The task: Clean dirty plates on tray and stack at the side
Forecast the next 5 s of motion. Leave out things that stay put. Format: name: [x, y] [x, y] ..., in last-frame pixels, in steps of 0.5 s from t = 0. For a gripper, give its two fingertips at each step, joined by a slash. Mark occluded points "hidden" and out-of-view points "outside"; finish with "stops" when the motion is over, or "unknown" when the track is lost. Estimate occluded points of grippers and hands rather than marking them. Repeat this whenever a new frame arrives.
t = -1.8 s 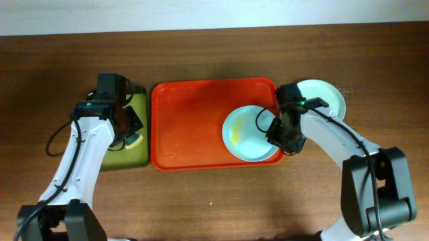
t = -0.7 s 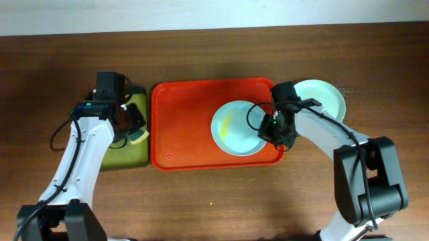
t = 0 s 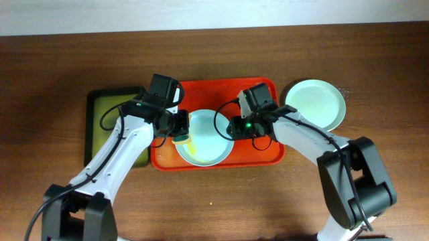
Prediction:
green and yellow sponge: [181, 130] [190, 133] [204, 134] [207, 133] [204, 131] [203, 136] [206, 138] [206, 135] [201, 131] [205, 134] [209, 137]
robot's left gripper: [180, 126]/[180, 126] [190, 129]/[190, 129] [207, 130]/[207, 130] [184, 134]/[184, 134] [203, 126]/[203, 126] [201, 132]/[208, 131] [200, 135]/[202, 135] [207, 141]/[207, 141] [191, 124]/[191, 124] [183, 130]/[183, 130] [211, 133]/[211, 133]
robot's right gripper: [228, 131]/[237, 131] [233, 135]/[235, 135] [237, 134]/[240, 134] stops

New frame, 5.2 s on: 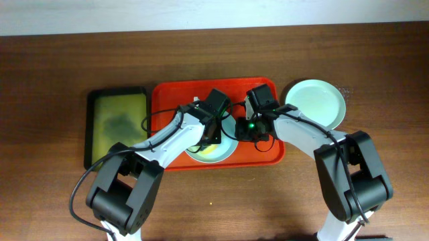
light blue plate: [210, 135] [210, 137] [215, 123] [253, 99] [233, 72] [227, 78] [244, 90] [268, 95] [291, 100] [315, 105] [315, 105]
green and yellow sponge: [210, 139] [192, 119] [136, 125] [125, 127] [121, 131] stops
robot's left gripper: [204, 137]/[204, 137] [173, 119]/[173, 119] [127, 121]/[127, 121] [117, 124]/[117, 124] [102, 119]/[119, 109] [99, 129]/[130, 110] [99, 133]/[130, 114] stops
robot's right gripper: [237, 135]/[240, 136] [239, 135]/[239, 135] [241, 111]/[241, 111] [268, 83]/[268, 83] [238, 63]/[238, 63] [234, 71]/[234, 71] [269, 81]/[269, 81] [353, 110]/[354, 110] [331, 108]/[355, 123] [308, 127]/[343, 137] [298, 123]/[334, 123]

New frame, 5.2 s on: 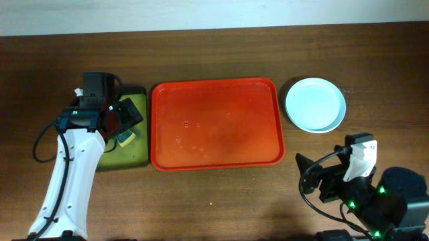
robot's left gripper: [100, 134]/[131, 115] [100, 134]/[131, 115] [100, 134]/[131, 115] [100, 133]/[131, 115] [100, 133]/[131, 115] [99, 133]/[131, 115] [93, 129]/[129, 115] [95, 158]/[133, 151] [104, 144]/[144, 145] [104, 154]/[141, 150] [106, 152]/[144, 151]
robot's right gripper: [293, 149]/[329, 141] [292, 148]/[328, 140] [297, 143]/[332, 139] [302, 144]/[337, 143] stops

